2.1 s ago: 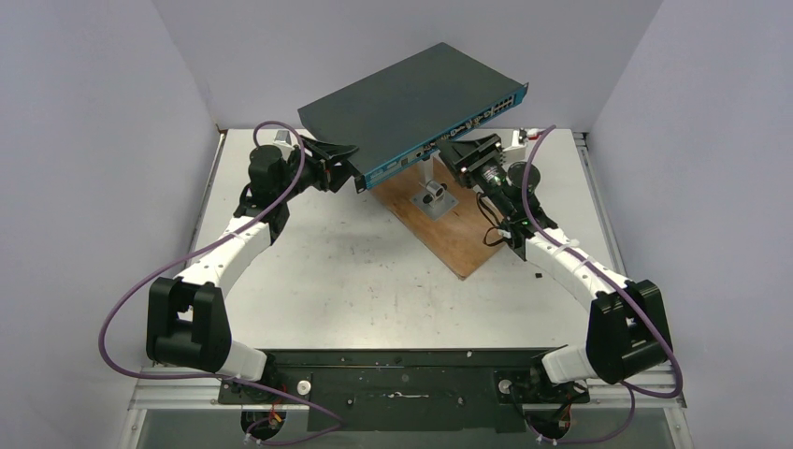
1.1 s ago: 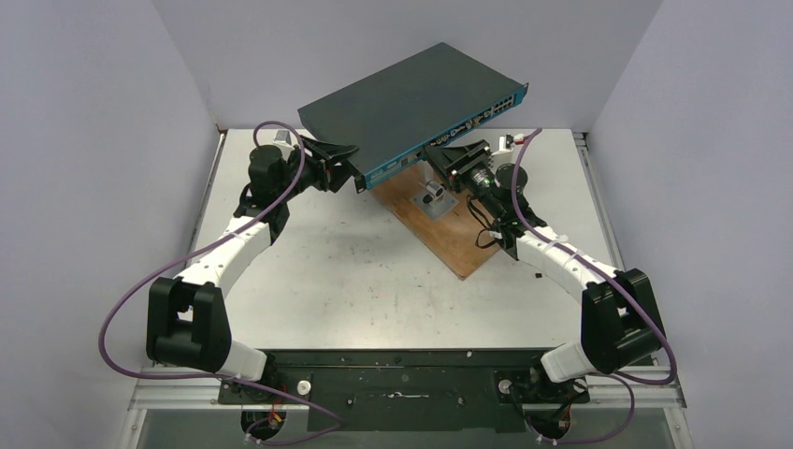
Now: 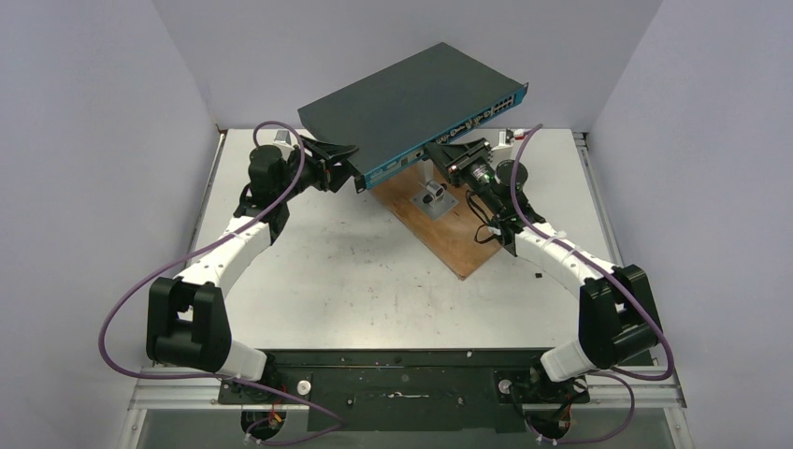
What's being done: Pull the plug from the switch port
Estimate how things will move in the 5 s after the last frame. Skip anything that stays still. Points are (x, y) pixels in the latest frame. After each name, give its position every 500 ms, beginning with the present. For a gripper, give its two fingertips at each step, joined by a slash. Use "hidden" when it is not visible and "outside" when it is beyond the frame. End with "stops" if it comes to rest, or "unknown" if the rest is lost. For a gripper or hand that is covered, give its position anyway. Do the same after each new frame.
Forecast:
small metal transceiver plug: (425, 151) (425, 151) (425, 151) (425, 151) (425, 151) (425, 151) (425, 151) (425, 150) (431, 150) (441, 162) (436, 201)
robot's right gripper: (427, 146)/(427, 147) (429, 147)/(429, 148) (435, 150)/(435, 150) (432, 148)/(434, 156) (429, 148)/(429, 153) (428, 149)/(428, 150) (430, 149)/(430, 150) (432, 151)/(432, 151) (437, 154)/(437, 154) (451, 168)/(451, 168) (445, 201)/(445, 201)

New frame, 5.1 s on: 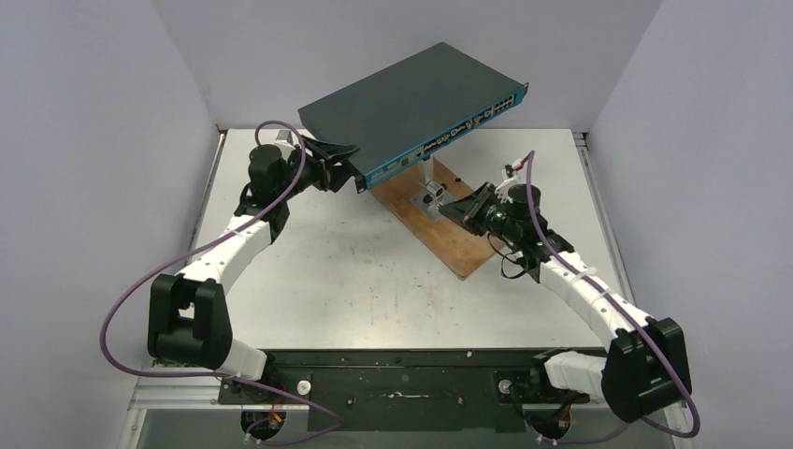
small metal transceiver plug: (435, 207) (397, 249) (377, 235) stops
robot's right gripper: (441, 209)/(441, 209) (416, 239)/(421, 245) (421, 225)/(431, 232) (453, 183)/(476, 194) (469, 156)/(494, 170) (463, 122)/(482, 133) (452, 123)/(466, 128) (445, 125)/(460, 130) (443, 124)/(455, 128) (442, 128)/(448, 130) (452, 134)/(465, 138)

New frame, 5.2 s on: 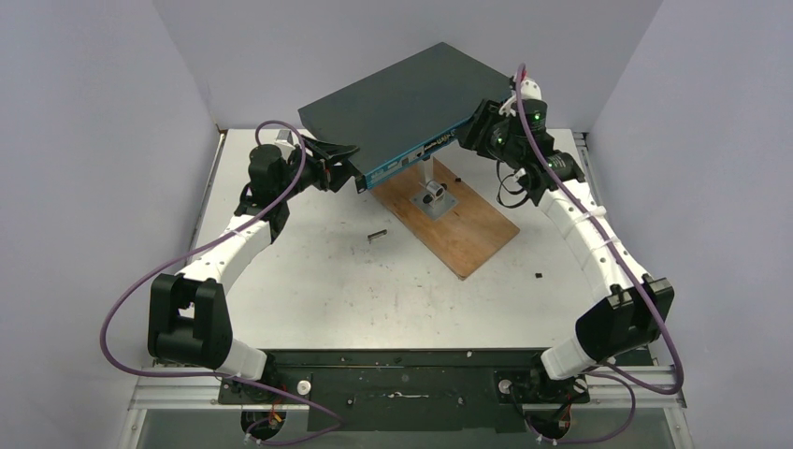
robot's right gripper: (457, 132)/(471, 137) (454, 129)/(472, 130) (447, 121)/(462, 124) (448, 119)/(463, 122) (474, 123)/(489, 126) (464, 129)/(482, 129) (464, 130)/(482, 129) (468, 126)/(484, 126) (472, 130)/(483, 130) (491, 143)/(505, 147) (477, 129)/(486, 139)

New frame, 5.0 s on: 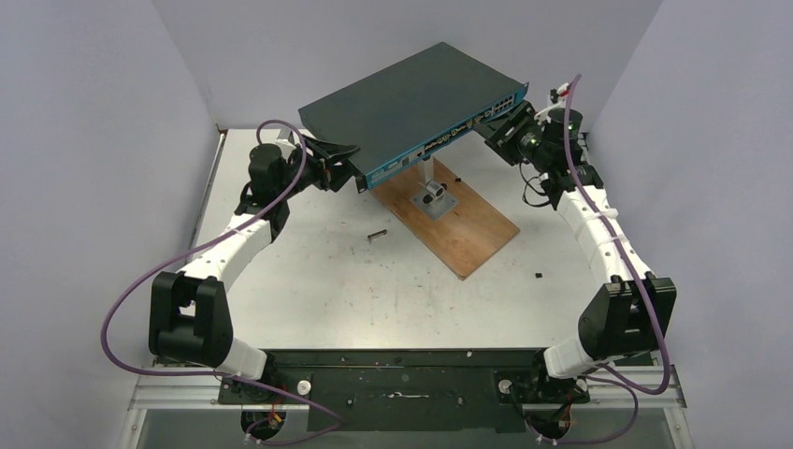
robot's right gripper: (476, 128)/(484, 138) (472, 117)/(476, 127) (470, 124)/(473, 132) (473, 122)/(475, 129) (472, 123)/(473, 127) (470, 122)/(471, 125) (470, 124)/(470, 125) (470, 126)/(470, 127) (470, 127)/(471, 127) (476, 129)/(476, 130) (488, 133)/(489, 134)

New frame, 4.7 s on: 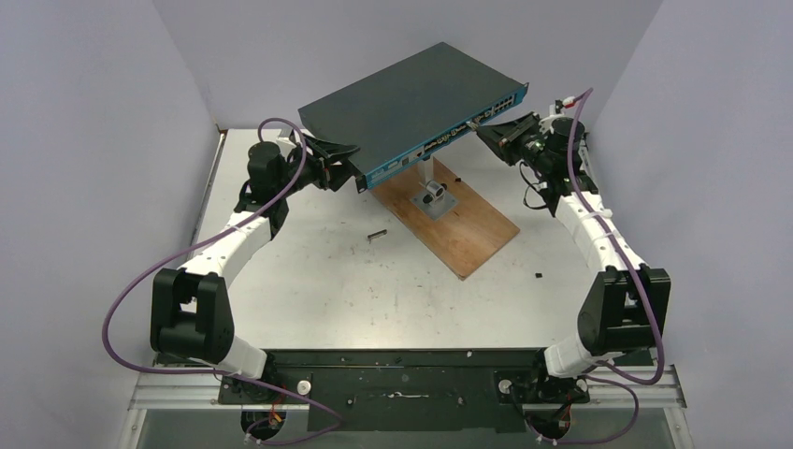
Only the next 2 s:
small metal transceiver plug: (472, 125) (475, 144) (478, 162) (428, 217) (404, 271)
robot's right gripper: (477, 130)/(477, 131) (498, 134)/(498, 134) (496, 157)/(496, 157) (437, 218)/(437, 218) (410, 241)/(414, 243)

